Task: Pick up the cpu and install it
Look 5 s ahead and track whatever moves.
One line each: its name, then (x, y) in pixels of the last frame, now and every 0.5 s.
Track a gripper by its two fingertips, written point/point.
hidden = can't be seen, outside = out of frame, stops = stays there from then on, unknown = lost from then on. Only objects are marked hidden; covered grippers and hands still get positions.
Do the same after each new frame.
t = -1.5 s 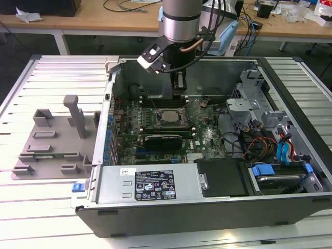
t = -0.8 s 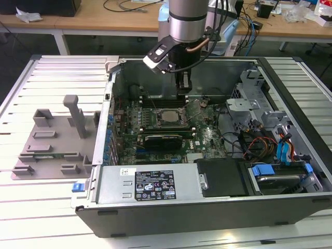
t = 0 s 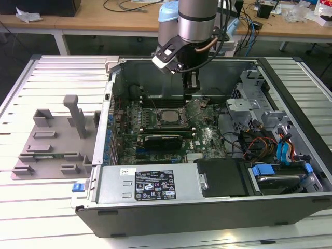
gripper: (187, 100)/(187, 100) (190, 100)/(190, 100) (194, 100)/(194, 100) (200, 100)/(200, 99) (203, 99)/(203, 99) (206, 100)/(206, 99) (207, 100)/(207, 100) (207, 101)/(207, 101) (207, 101)/(207, 101) (207, 103)/(207, 103) (205, 107)/(205, 107)

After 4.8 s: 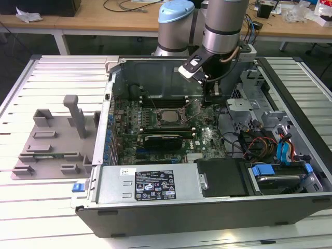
metal CPU socket cover: (191, 110) (191, 110) (191, 110) (191, 110) (191, 110) (191, 110) (189, 109) (185, 108) (179, 111) (172, 115) (171, 116)
gripper: (206, 105)/(206, 105) (205, 108)/(205, 108) (205, 109)/(205, 109) (204, 109)/(204, 109) (204, 109)/(204, 109) (202, 109)/(202, 109) (200, 109)/(200, 109) (196, 109)/(195, 109) (190, 109)/(190, 109) (184, 109)/(184, 109) (184, 109)/(184, 109)

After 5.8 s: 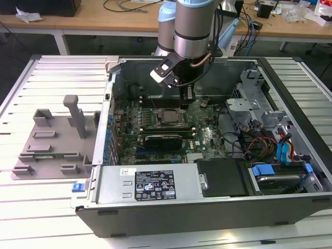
gripper: (184, 109)/(184, 109) (182, 109)/(182, 109) (178, 109)/(178, 109) (175, 110)/(175, 109) stops

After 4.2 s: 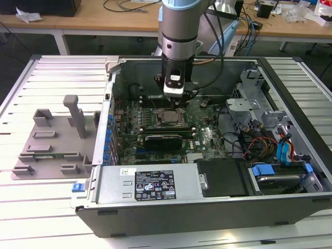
gripper: (174, 109)/(174, 109) (174, 108)/(174, 108) (174, 108)/(174, 108) (173, 108)/(173, 108) (173, 108)/(173, 108) (171, 111)/(171, 111) (167, 114)/(166, 114) (164, 116)/(164, 116) (162, 117)/(162, 117) stops

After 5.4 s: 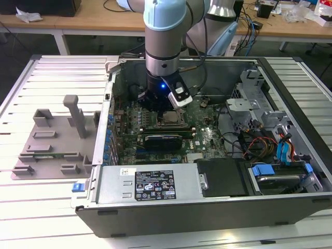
gripper: (161, 119)/(160, 119) (161, 119)/(160, 119) (161, 118)/(160, 118) (161, 113)/(161, 113) (161, 112)/(161, 112) (171, 112)/(171, 112) (171, 111)/(171, 111) stops

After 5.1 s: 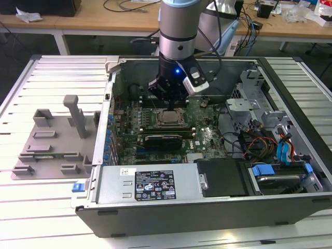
gripper: (171, 109)/(170, 109) (168, 109)/(168, 109) (168, 109)/(168, 109) (168, 107)/(168, 107) (168, 106)/(168, 106) (162, 107)/(162, 107) (155, 107)/(154, 107) (150, 107)/(149, 107) (149, 103)/(149, 103) (147, 102)/(147, 102) (143, 100)/(142, 100)

